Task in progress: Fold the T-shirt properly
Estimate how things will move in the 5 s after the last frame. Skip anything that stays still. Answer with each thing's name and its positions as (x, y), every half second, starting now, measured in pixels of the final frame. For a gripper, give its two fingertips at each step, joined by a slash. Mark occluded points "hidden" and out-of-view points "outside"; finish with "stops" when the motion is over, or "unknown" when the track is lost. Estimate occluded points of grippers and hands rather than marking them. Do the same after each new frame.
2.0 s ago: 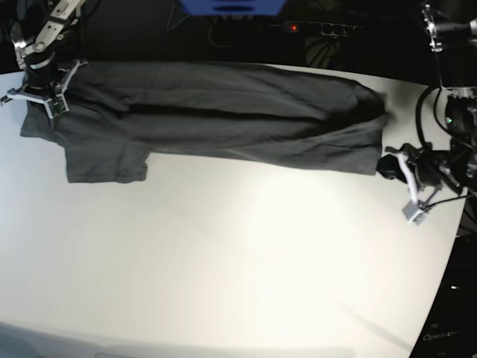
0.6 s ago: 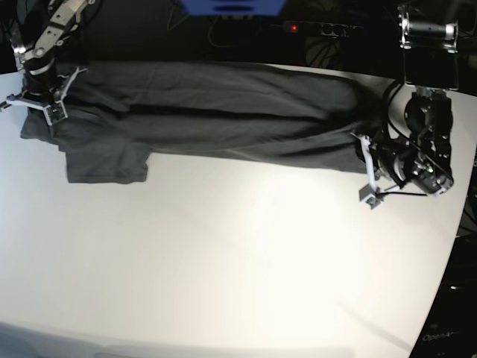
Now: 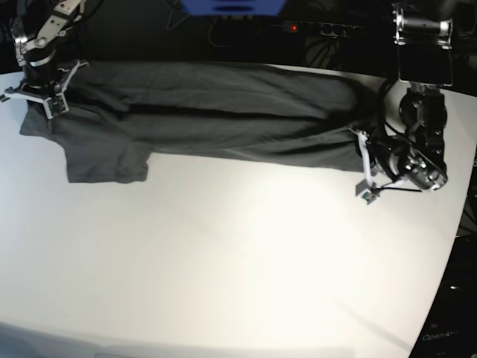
dark grey T-shirt: (201, 116) (200, 110) (200, 106) (200, 110) stops
robot's right gripper: (45, 117)/(43, 118) (18, 105)/(16, 105) (13, 100)/(11, 101) (25, 104)/(23, 104) (38, 81)/(36, 81) (48, 72)/(46, 72) (31, 92)/(30, 92) (33, 98)/(31, 98) (40, 93)/(28, 92) (31, 99)/(3, 91) (10, 106)/outside

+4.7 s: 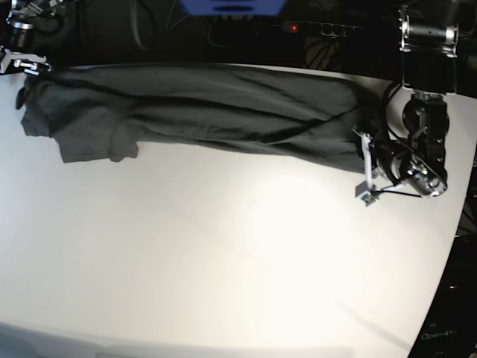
dark grey T-shirt: (200, 111) (200, 111) (200, 112) (201, 116) (205, 130) (210, 157) (207, 159) stops
robot's left gripper: (363, 140)/(361, 139) (363, 140)/(361, 139) (363, 140)/(361, 139) (363, 140)/(361, 139) (365, 152)/(364, 151) (354, 183)/(352, 182) (353, 181)/(351, 180) stops
robot's right gripper: (9, 104)/outside (6, 115)/(5, 115) (35, 119)/(34, 119) (51, 135)/(50, 135) (54, 159)/(54, 159) (54, 181)/(53, 181) (36, 178)/(35, 178) (31, 206)/(30, 206) (40, 212)/(11, 213) (69, 199)/(41, 194) (77, 192)/(50, 187)

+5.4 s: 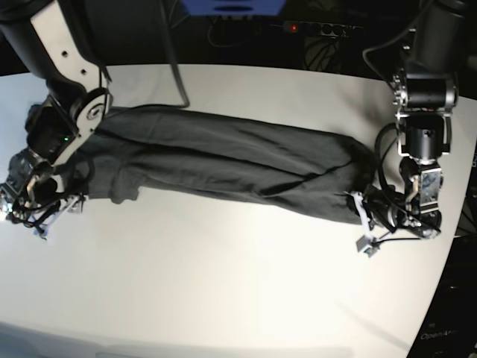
robot's right gripper: (87, 193)/(60, 189) (103, 201)/(78, 195) (99, 201)/(93, 200) (93, 200)/(91, 200) (68, 186)/(66, 187) (52, 178)/(50, 178) (69, 146)/(67, 147) (73, 134)/(71, 135) (74, 131)/(37, 135) (42, 151)/(6, 155) (32, 155)/(31, 155)

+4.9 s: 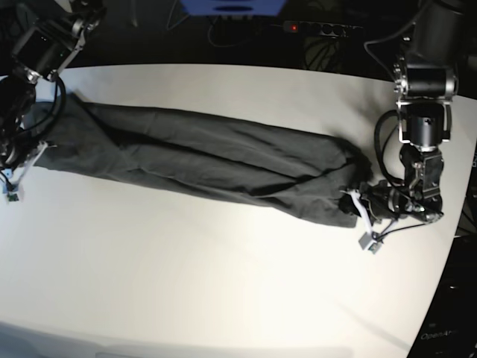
dark grey T-shirt: (207, 158) (207, 160) (207, 159) (211, 153) (216, 152) (219, 152) stops
robot's left gripper: (341, 182)/(339, 182) (342, 182)/(340, 182) (347, 174)/(345, 173) (363, 163)/(361, 161) (381, 163)/(379, 162) (368, 178)/(366, 177) (422, 159)/(402, 148) (417, 141)/(397, 132) (403, 136)/(387, 134) (400, 141)/(384, 139) (391, 144)/(375, 142)
robot's right gripper: (30, 156)/(29, 156) (55, 149)/(54, 149) (60, 159)/(59, 159) (62, 161)/(61, 161) (67, 163)/(66, 164) (69, 162)/(68, 162) stops

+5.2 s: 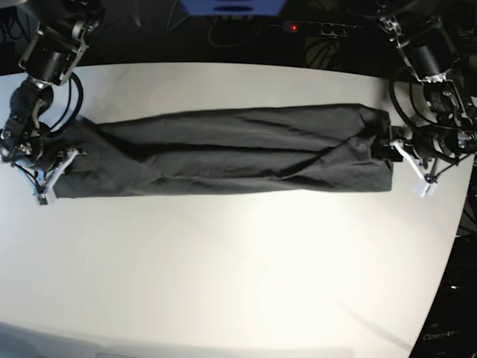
dark grey T-shirt: (221, 153) (221, 153) (220, 153) (208, 154) (203, 156) (198, 157) (184, 157) (176, 156) (171, 154) stops
robot's left gripper: (385, 145)/(370, 144) (375, 146)/(360, 144) (365, 143)/(363, 143) (329, 158)/(326, 157) (358, 171)/(356, 170) (315, 177)/(313, 175) (269, 165)/(267, 162) (230, 165)/(227, 164) (212, 151)/(209, 151) (215, 153)/(212, 153) (220, 164)/(216, 165)

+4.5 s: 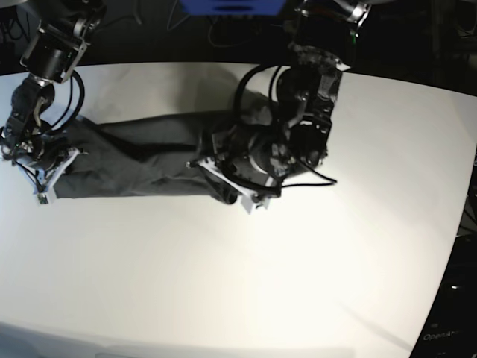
robot's left gripper: (215, 153)/(212, 153) (220, 164)/(216, 165) (218, 172)/(215, 172) (201, 161)/(198, 161) (224, 160)/(173, 161) (216, 155)/(208, 155) (239, 160)/(237, 160) (268, 146)/(266, 146) (271, 151)/(269, 151) (273, 148)/(270, 149) (276, 145)/(274, 146)
robot's right gripper: (74, 162)/(73, 162) (74, 161)/(73, 161) (75, 161)/(74, 162) (75, 162)/(75, 162) (76, 162)/(75, 162) (76, 162)/(75, 162) (76, 163)/(75, 163) (77, 163)/(76, 163) (71, 163)/(70, 163) (48, 164)/(47, 164) (37, 181)/(36, 182)

